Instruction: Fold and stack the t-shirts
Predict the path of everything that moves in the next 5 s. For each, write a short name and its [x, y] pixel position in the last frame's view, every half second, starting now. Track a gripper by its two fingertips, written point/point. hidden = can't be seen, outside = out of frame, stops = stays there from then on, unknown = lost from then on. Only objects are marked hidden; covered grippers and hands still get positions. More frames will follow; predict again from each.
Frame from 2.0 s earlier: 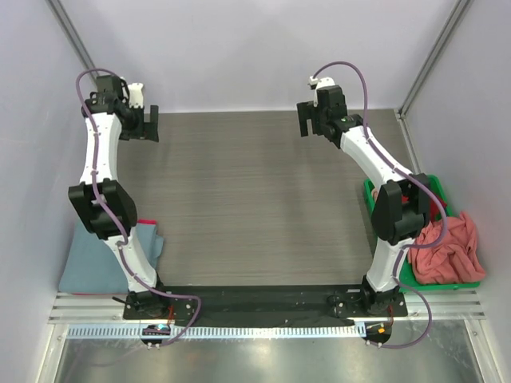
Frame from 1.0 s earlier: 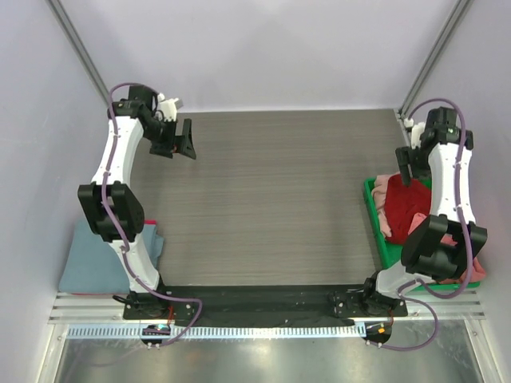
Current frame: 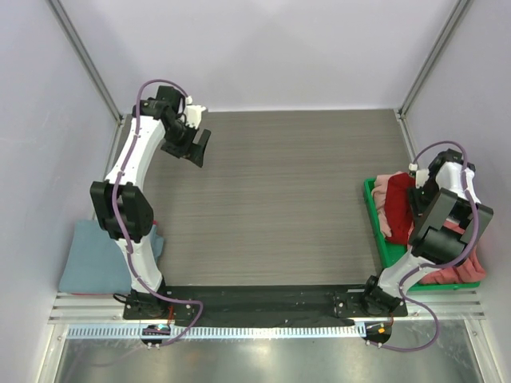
salmon pink t-shirt: [446, 248] [458, 209] [395, 153] [327, 100] [296, 133] [266, 167] [249, 183] [243, 178] [235, 168] [243, 167] [253, 173]
robot's left gripper: [182, 158]/[203, 165] [181, 157]/[202, 166] [156, 139]/[181, 147] [144, 147]/[170, 153] [151, 154]/[175, 159] [155, 159]/[178, 164] [157, 165]/[179, 170] [155, 169]/[177, 174] [152, 162]/[175, 168] [157, 149]/[176, 154] [216, 206]/[228, 218]
robot's right gripper: [416, 227]/[429, 226] [472, 155]/[472, 155] [403, 97]/[403, 97] [324, 38]/[324, 38] [309, 91]/[309, 91] [308, 173]/[315, 159] [310, 237]/[306, 225] [300, 225]/[299, 224] [262, 116]/[262, 116] [309, 82]/[309, 82] [313, 135]/[313, 135]

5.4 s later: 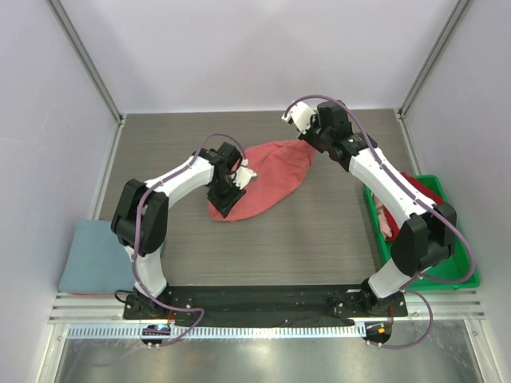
salmon pink t-shirt: [262, 178] [250, 185] [239, 191] [244, 189] [252, 186] [255, 184] [263, 179] [294, 200] [274, 191] stops
robot's left gripper: [221, 212]/[226, 216] [204, 180]/[204, 181] [210, 132]/[216, 139] [210, 174]/[217, 186] [201, 229]/[205, 239] [205, 239]/[207, 243] [204, 209]/[204, 209] [179, 175]/[179, 175] [199, 140]/[202, 144] [181, 128]/[195, 138] [184, 151]/[197, 161]
robot's right gripper: [314, 135]/[314, 135] [331, 138]/[331, 138] [319, 125]/[319, 125] [334, 141]/[334, 141] [333, 141]/[333, 141] [333, 141]/[333, 141] [335, 138]/[335, 138] [354, 125]/[354, 125] [320, 132]/[328, 128] [344, 181]/[349, 168] [339, 218]/[337, 207]

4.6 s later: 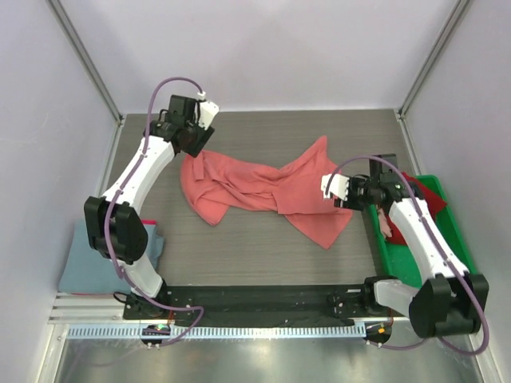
robot's left gripper: [182, 138]/[196, 148] [184, 156]/[197, 166] [183, 158]/[196, 168] [184, 158]/[197, 167] [185, 157]/[198, 166] [196, 165]/[202, 170] [201, 176]/[206, 181] [201, 172]/[205, 177] [197, 171]/[202, 178] [196, 172]/[198, 179] [202, 179]/[204, 186]
robot's right gripper: [342, 201]/[344, 188] [338, 220]/[335, 209] [336, 215]/[334, 207] [336, 211]/[334, 203] [333, 204]/[333, 204] [331, 135]/[331, 135] [327, 138]/[327, 138] stops

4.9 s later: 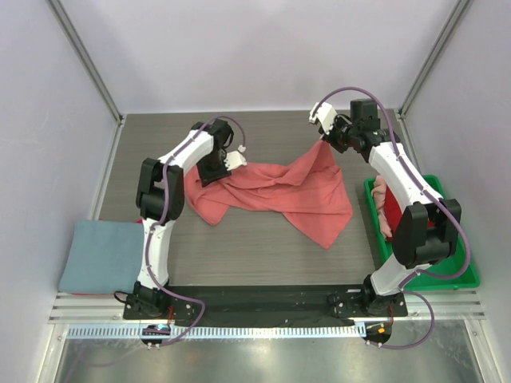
salmon pink t-shirt: [272, 189] [272, 189] [272, 188] [266, 162] [273, 134] [281, 129] [286, 129] [278, 150] [271, 172] [264, 194] [263, 192]
robot's left gripper: [202, 179]/[204, 186] [203, 177]/[205, 182] [204, 171]/[204, 171] [174, 96]/[174, 96] [144, 71]/[144, 71] [87, 63]/[87, 63] [58, 23]/[58, 23] [170, 110]/[170, 110] [191, 130]/[191, 130] [189, 116]/[189, 116] [187, 109]/[187, 109]
robot's right gripper: [327, 139]/[327, 139] [325, 140]/[325, 140] [327, 136]/[327, 136] [348, 68]/[348, 68] [384, 37]/[384, 37] [480, 17]/[480, 17] outside [356, 92]/[356, 92] [337, 117]/[337, 117] [335, 98]/[335, 98] [337, 100]/[337, 100]

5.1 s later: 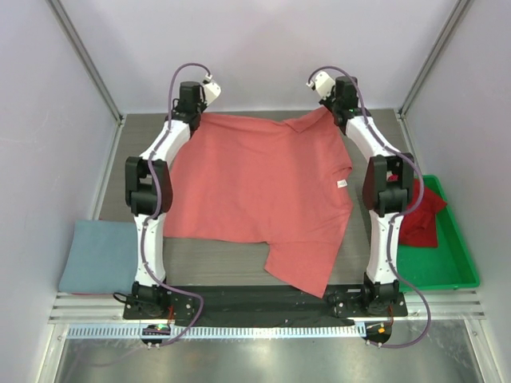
salmon pink t-shirt: [263, 191] [263, 195] [263, 201] [263, 204] stops
robot's left gripper: [184, 108]/[184, 108] [184, 119]/[184, 119] [180, 122]/[180, 122] [177, 134]/[177, 134] [176, 153]/[176, 153] [164, 131]/[172, 138] [170, 144]/[183, 151] [172, 143]/[186, 148] [174, 145]/[187, 150] [178, 143]/[187, 146] [186, 144]/[189, 145]
robot's right gripper: [339, 102]/[339, 102] [340, 117]/[340, 117] [344, 124]/[344, 124] [344, 142]/[344, 142] [340, 160]/[340, 160] [329, 160]/[337, 152] [342, 156]/[351, 150] [347, 158]/[357, 154] [345, 163]/[349, 161] stops

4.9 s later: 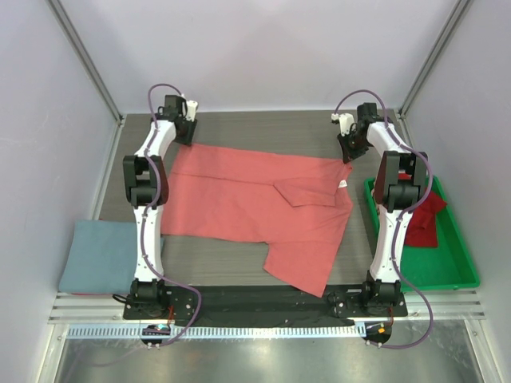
salmon pink t-shirt: [263, 206] [262, 203] [261, 146] [266, 131] [273, 167] [265, 200] [262, 188] [263, 175] [266, 111] [269, 152] [265, 209]
robot's left gripper: [183, 143]/[191, 145] [186, 142]/[186, 142] [160, 92]/[160, 92] [142, 88]/[143, 88] [146, 107]/[146, 107] [180, 154]/[180, 154] [182, 137]/[182, 137] [184, 123]/[184, 123] [146, 92]/[147, 92] [129, 85]/[129, 85] [185, 153]/[185, 153]
robot's right gripper: [345, 162]/[346, 162] [346, 159]/[347, 159] [357, 107]/[357, 107] [390, 78]/[391, 78] [397, 85]/[397, 84] [336, 146]/[336, 145] [331, 130]/[331, 130] [337, 117]/[337, 116] [380, 82]/[380, 82] [404, 68]/[405, 68] [340, 143]/[340, 143]

